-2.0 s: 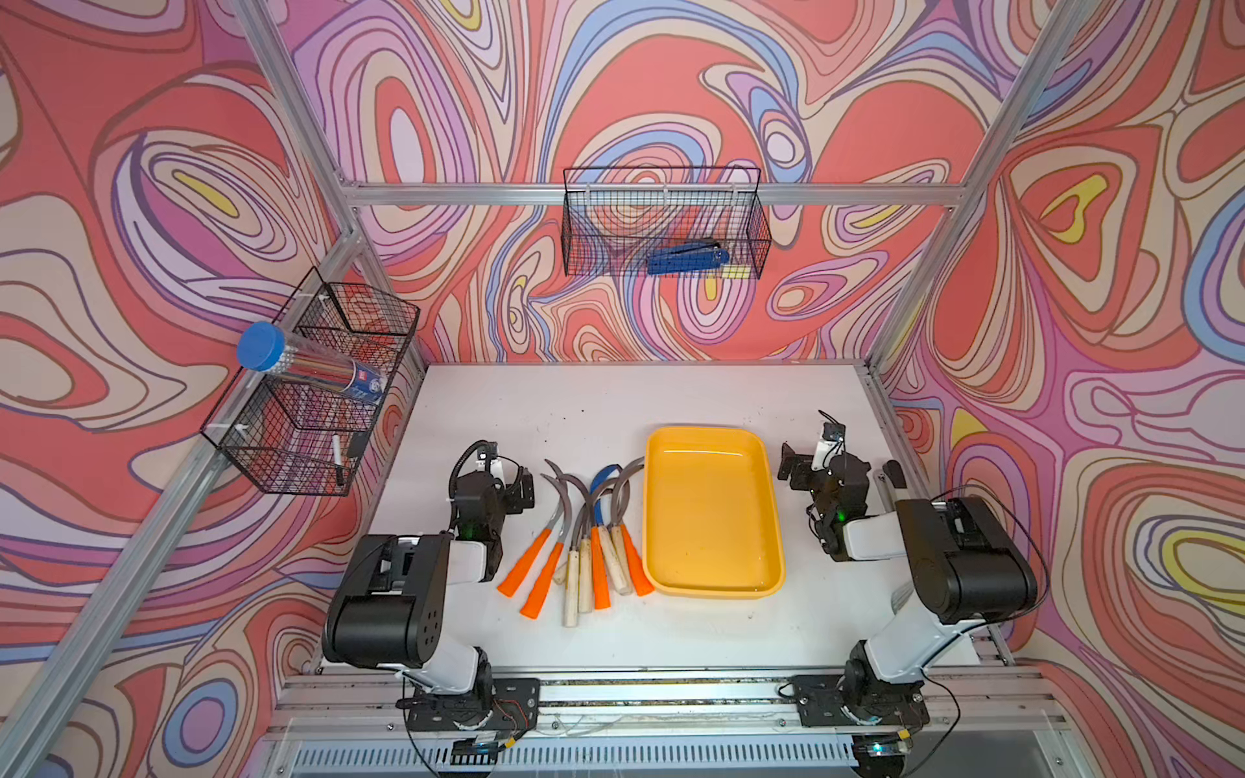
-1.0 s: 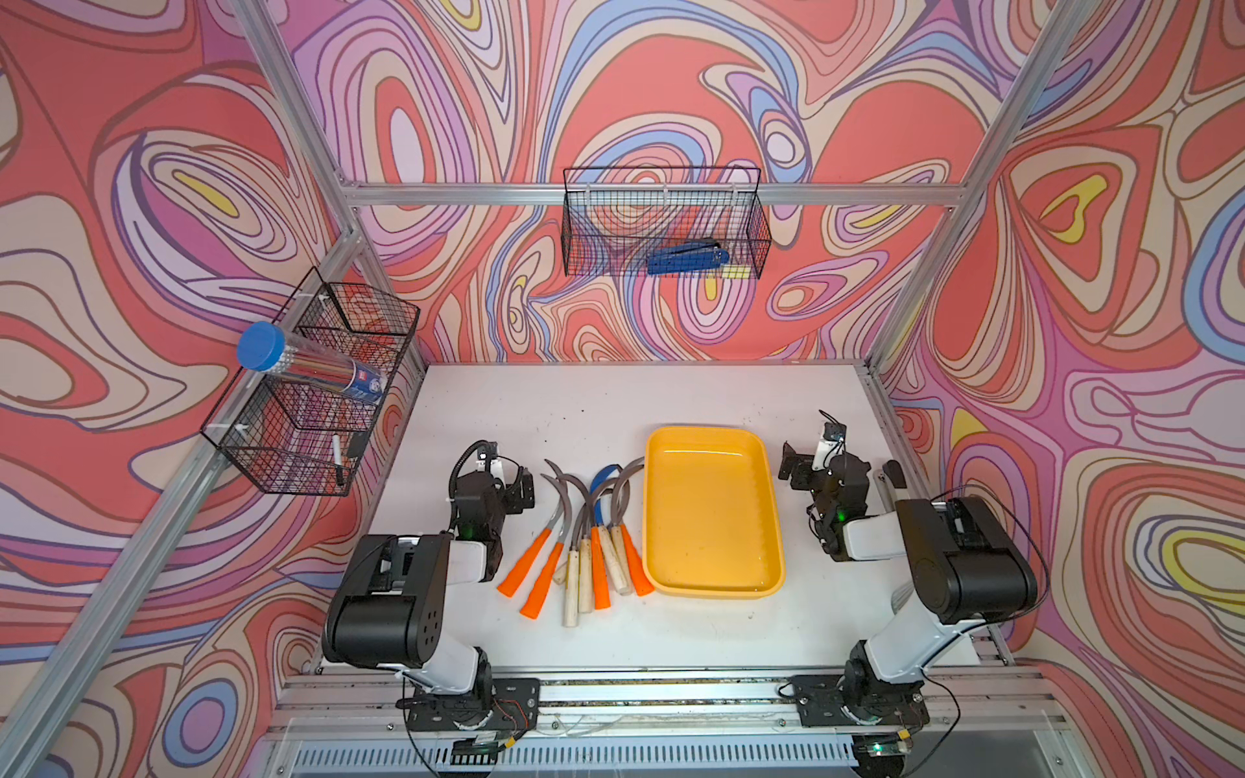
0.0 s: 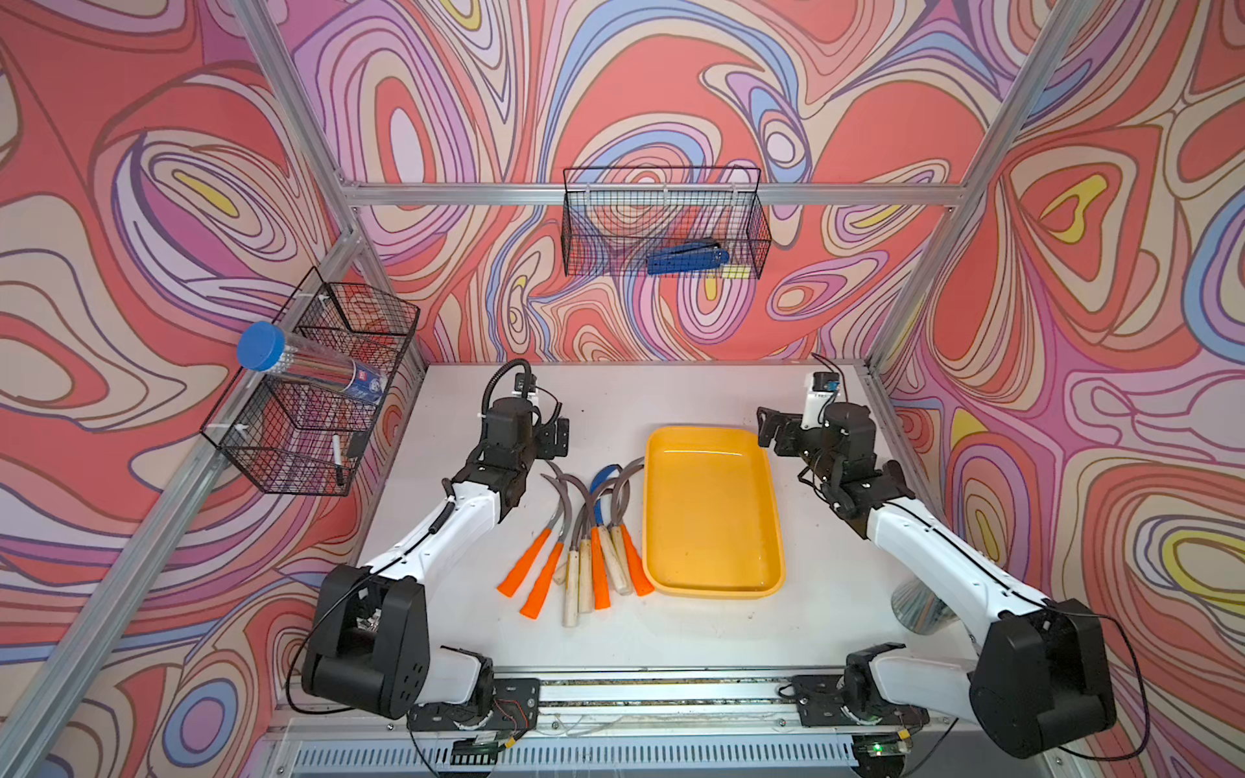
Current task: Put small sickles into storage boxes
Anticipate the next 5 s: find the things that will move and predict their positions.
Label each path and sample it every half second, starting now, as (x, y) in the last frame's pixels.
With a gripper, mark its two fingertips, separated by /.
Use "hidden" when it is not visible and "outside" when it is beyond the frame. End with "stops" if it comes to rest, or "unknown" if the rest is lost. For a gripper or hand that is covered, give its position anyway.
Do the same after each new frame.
wooden-handled grey sickle: (580, 552) (580, 552) (580, 552) (580, 552) (580, 552) (580, 552) (580, 552) (580, 552) (580, 549) (580, 534) (580, 518)
orange-handled sickle: (595, 545) (595, 545) (595, 545) (596, 545) (597, 545) (597, 545) (597, 545) (597, 544) (596, 532) (594, 501) (596, 495)
robot's left gripper: (513, 416)/(562, 420) (509, 453)/(560, 446) (534, 531)/(585, 526) (535, 573)/(563, 568) (543, 596)/(569, 593) (545, 587)/(571, 585) (554, 597)/(579, 596) (560, 603)/(578, 602) (563, 595)/(574, 594) (562, 568)/(574, 568) (562, 556)/(574, 557)
robot's right gripper: (759, 410)/(806, 413) (682, 461)/(729, 450) (655, 504)/(703, 490) (667, 520)/(714, 509) (660, 521)/(707, 512) (660, 523)/(707, 513) (661, 521)/(708, 512) (665, 521)/(712, 515) (655, 525)/(701, 520) (634, 528)/(680, 522) (626, 527)/(670, 523)

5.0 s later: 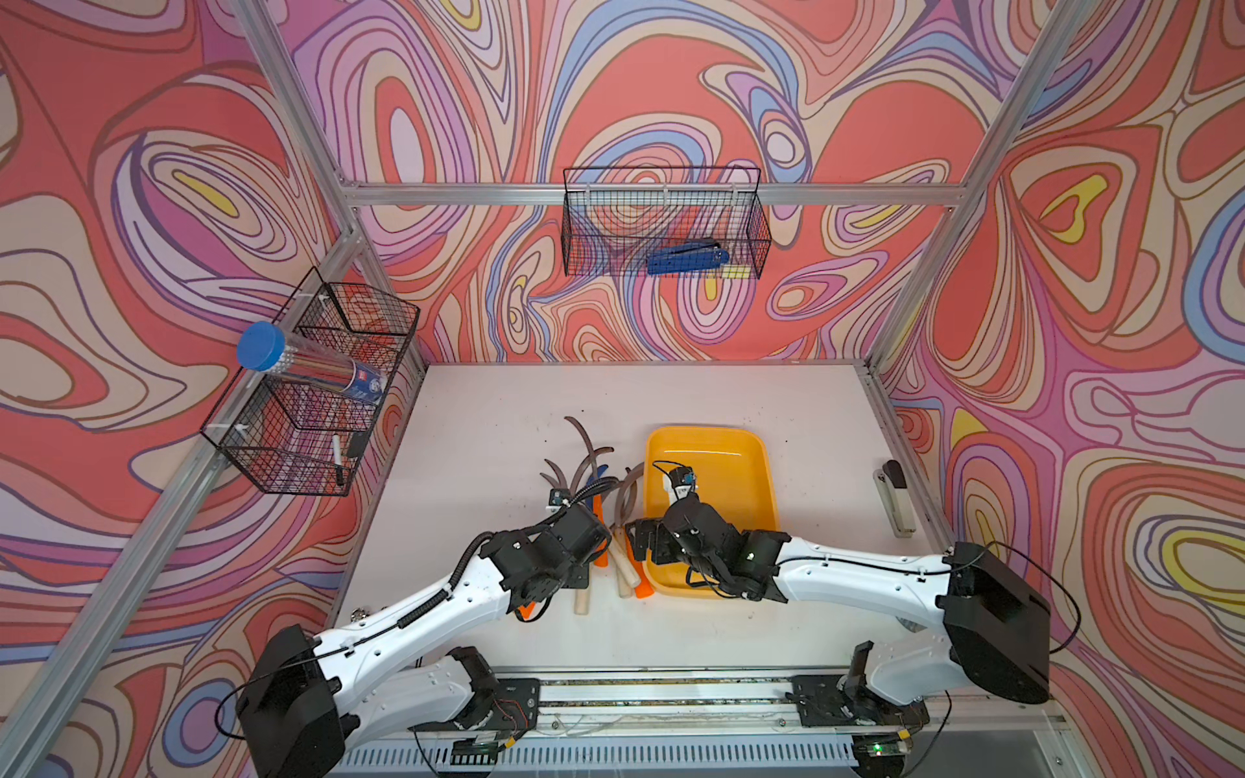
wooden-handled grey sickle: (580, 519) (582, 505) (576, 484) (578, 491) (580, 497) (592, 494) (612, 494) (621, 494) (663, 490) (675, 504) (671, 519)
orange-handled sickle: (595, 496) (608, 478) (613, 440) (622, 454) (636, 455) stops
robot's left gripper: (560, 559)/(572, 559) (571, 546)/(584, 547) (551, 516)/(564, 516) (549, 523)/(562, 524) (552, 529)/(564, 530) (580, 542)/(591, 543) (606, 540)/(616, 540) (597, 542)/(623, 542) (570, 542)/(618, 542) (548, 534)/(599, 530) (541, 535)/(593, 532)
robot's right gripper: (627, 528)/(671, 523) (610, 518)/(653, 513) (603, 505)/(646, 502) (605, 502)/(648, 500) (610, 493)/(651, 494) (602, 482)/(633, 488) (595, 490)/(610, 494) (604, 491)/(610, 493) (648, 479)/(656, 481) (658, 495)/(665, 497) (655, 508)/(664, 510)

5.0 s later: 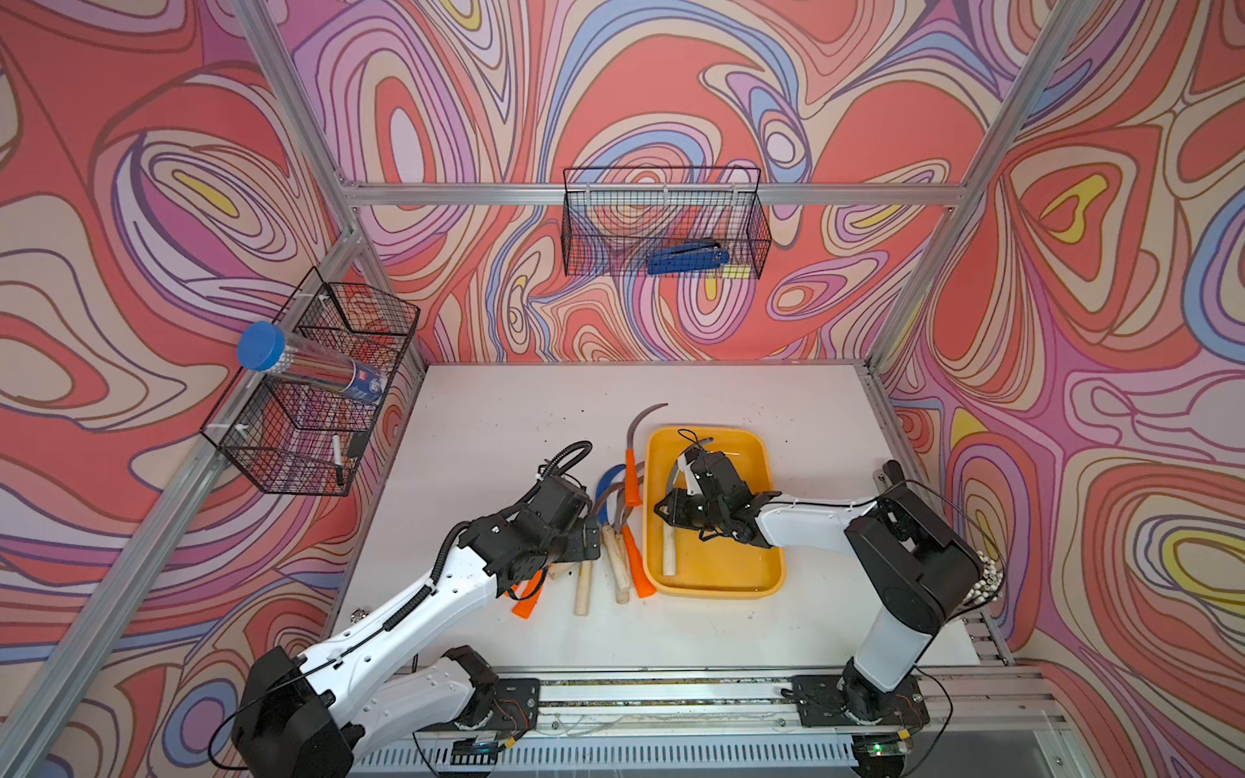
wooden-handled grey sickle: (586, 550) (586, 550) (586, 550) (586, 550) (586, 550) (583, 549) (584, 535) (592, 523) (607, 521) (624, 520) (640, 517)
robot's left gripper: (541, 535)/(593, 532) (541, 540)/(593, 539) (552, 557)/(588, 557) (562, 584)/(592, 584) (571, 587)/(593, 587) (577, 587)/(587, 587) (574, 573)/(585, 573) (581, 563)/(592, 564) (605, 566)/(615, 568) (625, 567)/(634, 569) (616, 565)/(638, 570)
robot's right gripper: (655, 508)/(664, 510) (648, 503)/(677, 508) (649, 488)/(685, 494) (650, 494)/(687, 498) (651, 504)/(689, 509) (653, 503)/(690, 507) (650, 504)/(687, 508) (638, 511)/(672, 514) (625, 513)/(650, 514) (612, 515)/(625, 516) (617, 516)/(624, 516)

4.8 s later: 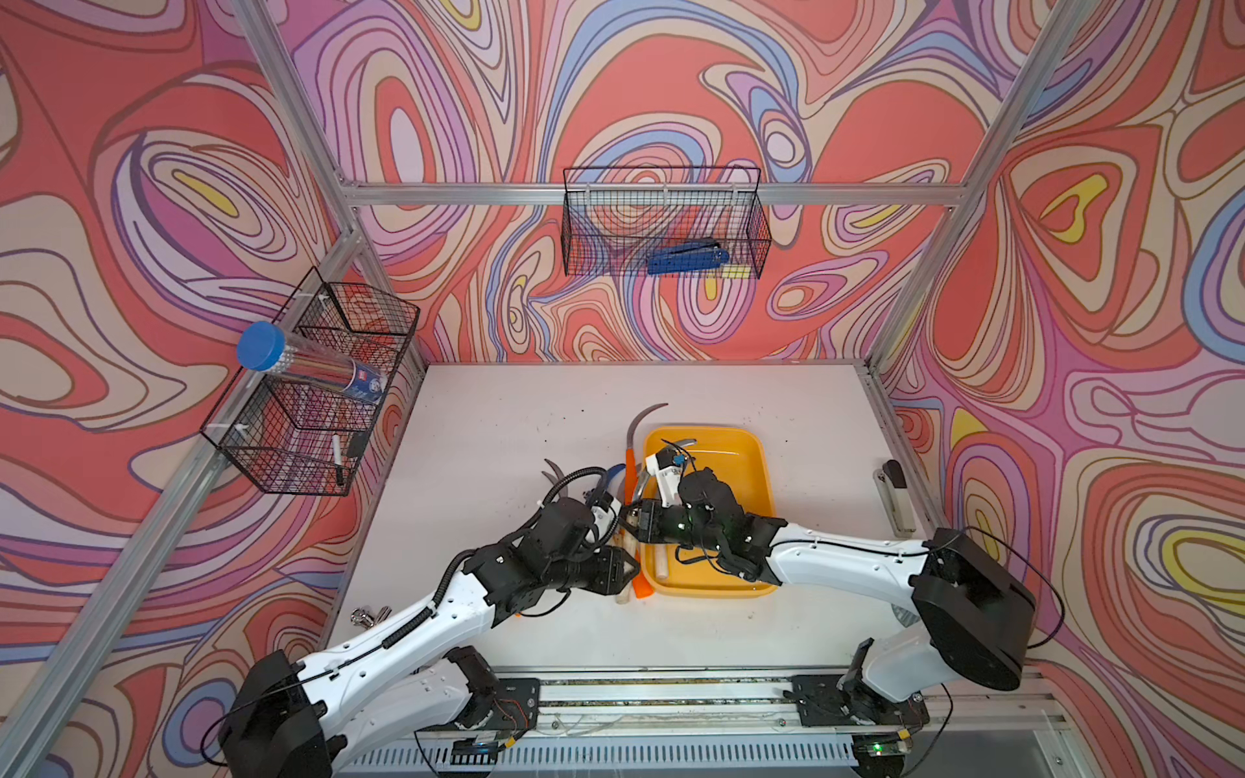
wooden-handled grey sickle: (632, 519) (656, 513) (687, 506) (682, 514) (678, 522) stops
robot's left gripper: (621, 564)/(639, 569) (600, 566)/(637, 574) (585, 561)/(631, 569) (577, 554)/(624, 562) (576, 557)/(623, 564) (570, 559)/(619, 565) (570, 562)/(615, 564) (586, 572)/(625, 572) (597, 568)/(622, 567) (603, 566)/(614, 566) (591, 555)/(601, 555)
robot's right gripper: (613, 514)/(620, 515) (637, 500)/(645, 501) (671, 490)/(679, 492) (668, 504)/(676, 505) (658, 510)/(670, 510) (646, 502)/(680, 504) (655, 496)/(690, 499) stops

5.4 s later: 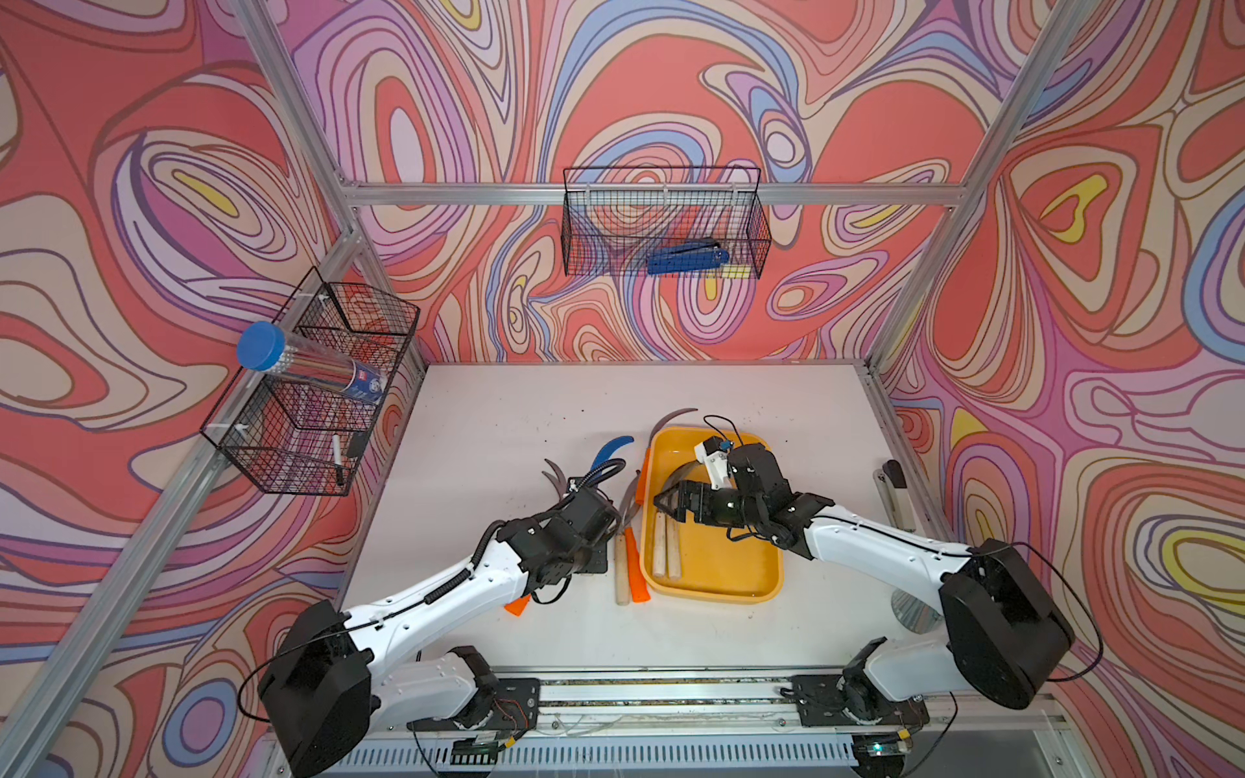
wooden-handled blue sickle: (595, 500) (609, 495) (626, 496) (635, 496) (646, 496) (671, 497) (690, 500) (690, 510) (689, 519) (693, 521) (699, 520)
robot's left gripper: (585, 547)/(595, 548) (596, 546)/(606, 546) (615, 553)/(625, 554) (622, 554)/(631, 555) (594, 549)/(637, 556) (561, 543)/(611, 546) (542, 541)/(594, 538) (574, 546)/(623, 552) (613, 548)/(657, 557) (650, 558)/(693, 570) (671, 563)/(713, 576)
robot's right gripper: (654, 501)/(686, 506) (633, 507)/(661, 511) (617, 509)/(636, 511) (618, 505)/(624, 507) (635, 501)/(642, 502) (667, 493)/(675, 494) (679, 506)/(687, 506) (674, 513)/(690, 514) (675, 493)/(713, 498) (702, 458)/(741, 468) (717, 450)/(758, 460)

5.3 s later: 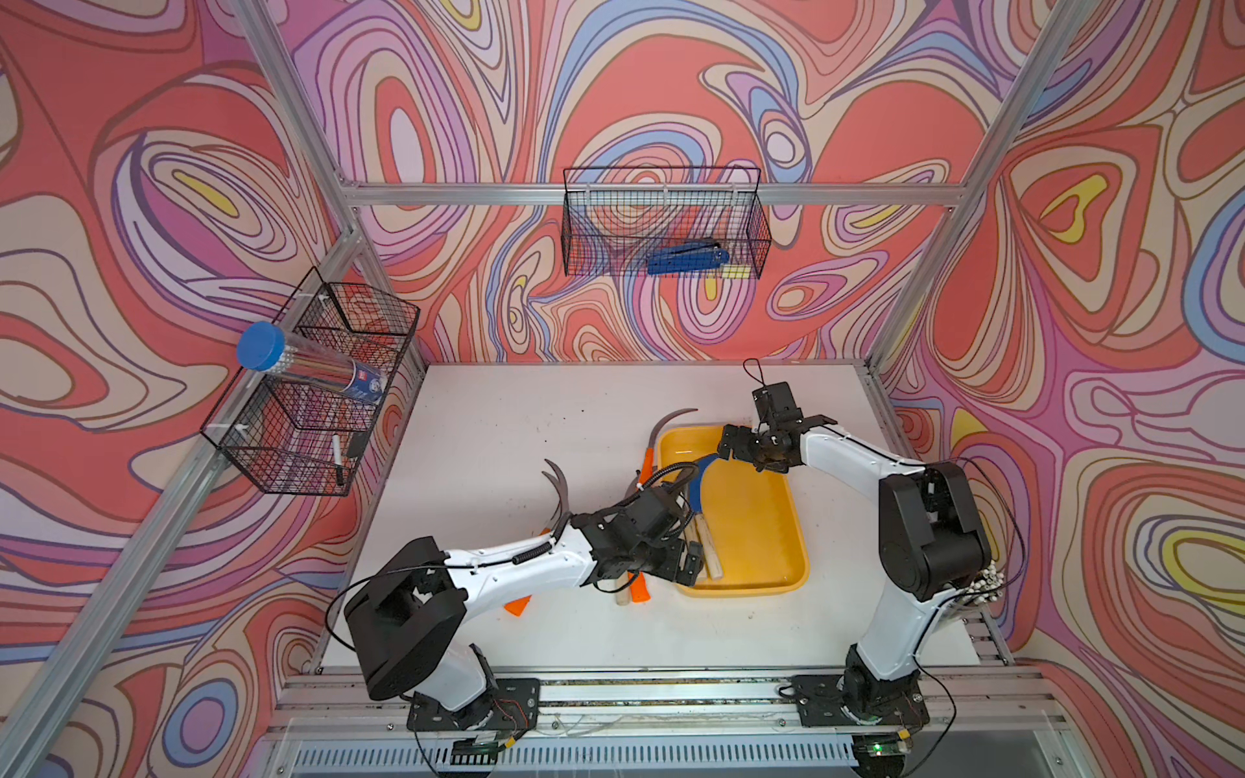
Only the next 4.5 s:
wooden-handled grey sickle: (622, 541) (622, 541) (622, 541) (619, 537) (615, 533) (612, 528) (615, 516) (621, 503) (632, 498) (640, 496)
robot's left gripper: (656, 551)/(702, 565) (613, 549)/(662, 564) (606, 558)/(632, 564) (610, 573)/(632, 577) (612, 578)/(624, 580) (600, 567)/(609, 568) (597, 558)/(607, 559) (605, 551)/(615, 552) (623, 550)/(633, 552) (635, 543)/(644, 543)
robot's right gripper: (720, 448)/(760, 459) (715, 448)/(757, 456) (705, 467)/(749, 472) (705, 471)/(748, 476) (705, 470)/(748, 476) (707, 465)/(750, 472) (698, 468)/(740, 475) (674, 478)/(710, 486) (642, 489)/(672, 495) (629, 498)/(651, 502)

